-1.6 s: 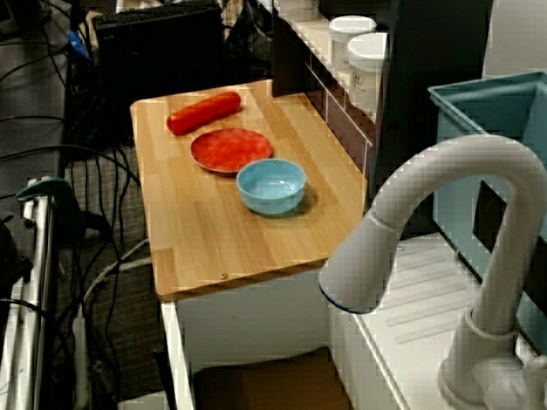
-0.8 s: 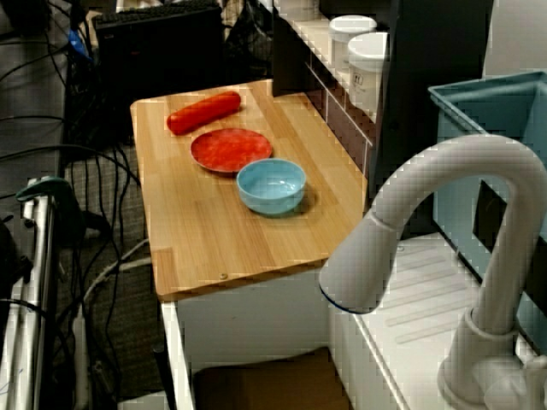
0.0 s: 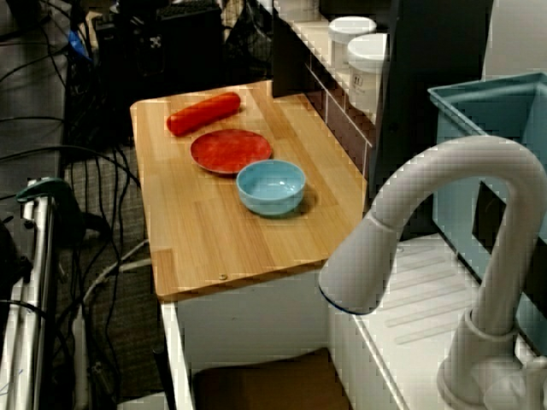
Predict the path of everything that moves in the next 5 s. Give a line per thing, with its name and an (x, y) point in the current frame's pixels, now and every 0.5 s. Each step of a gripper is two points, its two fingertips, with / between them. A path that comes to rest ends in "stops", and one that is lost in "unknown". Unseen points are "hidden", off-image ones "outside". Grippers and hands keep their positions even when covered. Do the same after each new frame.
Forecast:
red sausage: (203, 113) (203, 113) (203, 113) (203, 113) (203, 113) (202, 112) (201, 111) (201, 111) (197, 107) (189, 97) (180, 87)
black robot gripper: (152, 72)/(130, 53) (165, 70)/(143, 51) (176, 72)/(153, 54) (183, 81)/(159, 62) (196, 88)/(171, 69) (208, 95)/(182, 76) (211, 98)/(185, 79) (215, 96)/(188, 77) (215, 99)/(191, 81) (207, 95)/(187, 79) (198, 91)/(184, 78)

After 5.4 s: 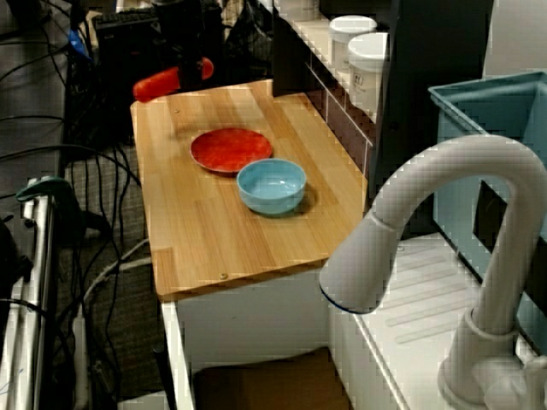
red sausage: (173, 79) (190, 89) (208, 99) (219, 111) (229, 133) (233, 137) stops
black robot gripper: (191, 88)/(181, 76) (209, 98)/(196, 85) (226, 108)/(212, 93) (238, 121)/(221, 105) (226, 134)/(203, 114) (210, 124)/(186, 105) (197, 105)/(174, 86) (196, 119)/(172, 98) (212, 133)/(187, 112) (233, 151)/(208, 129) (256, 163)/(230, 141)

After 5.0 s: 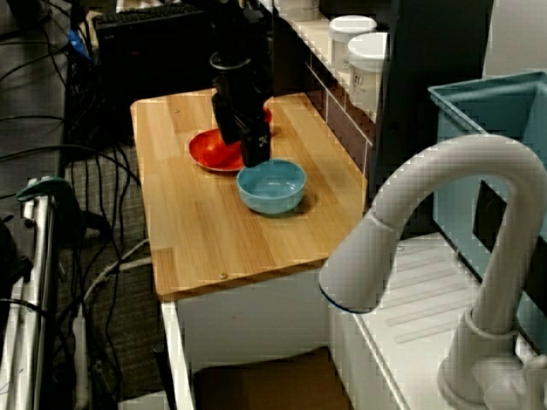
light blue bowl: (271, 186) (271, 186) (271, 186) (268, 183) (251, 171) (226, 148) (211, 149) (207, 148) (203, 147) (208, 156) (220, 174)
black robot gripper: (256, 163)/(230, 141) (266, 173)/(240, 153) (265, 178)/(246, 161) (258, 174)/(249, 165) (239, 160)/(232, 151) (215, 135)/(209, 127) (202, 133)/(197, 125) (198, 132)/(193, 124) (194, 132)/(189, 123) (201, 140)/(196, 132) (213, 158)/(208, 149)

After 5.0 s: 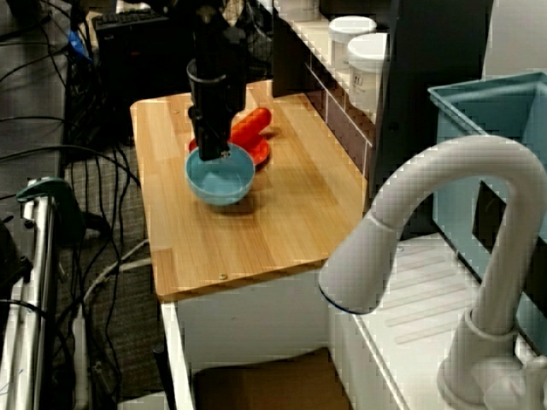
light blue bowl: (220, 174) (220, 184) (220, 184) (220, 184) (220, 184) (223, 191) (225, 198) (228, 204) (232, 214) (236, 224) (239, 229)
black robot gripper: (213, 158)/(208, 149) (216, 167)/(202, 150) (209, 155)/(187, 131) (195, 149)/(173, 125) (191, 153)/(168, 128) (196, 162)/(174, 136) (202, 171)/(180, 145) (207, 179)/(185, 153) (211, 188)/(189, 161) (214, 196)/(192, 168) (214, 203)/(191, 174)

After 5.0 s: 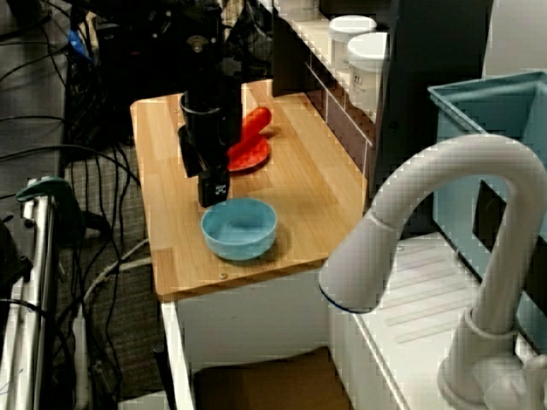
red plate: (229, 149) (229, 149) (229, 149) (229, 149) (229, 149) (229, 149) (229, 149) (229, 149) (231, 144) (233, 139) (233, 139)
light blue bowl: (239, 229) (240, 230) (241, 230) (242, 231) (242, 231) (235, 225) (224, 207) (213, 190) (207, 177) (203, 169) (203, 169)
black robot gripper: (214, 203)/(191, 174) (211, 195)/(188, 166) (208, 187)/(185, 159) (214, 198)/(191, 169) (227, 224)/(203, 194) (226, 226)/(204, 195) (216, 201)/(194, 174) (205, 177)/(184, 151) (200, 160)/(178, 137) (195, 146)/(173, 124) (194, 122)/(172, 103)

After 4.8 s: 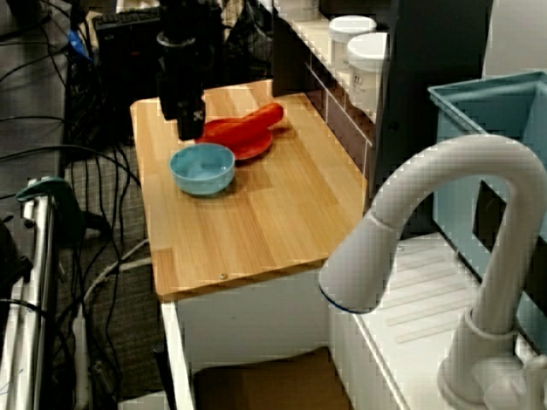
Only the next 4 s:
red sausage: (244, 129) (244, 129) (243, 128) (243, 127) (243, 126) (241, 125) (229, 120) (207, 107) (194, 99)
black robot gripper: (191, 138)/(169, 118) (202, 109)/(179, 90) (222, 119)/(198, 102) (236, 129)/(212, 112) (243, 138)/(219, 119) (240, 136)/(224, 120) (227, 130)/(213, 115) (203, 117)/(190, 103) (189, 109)/(177, 95)

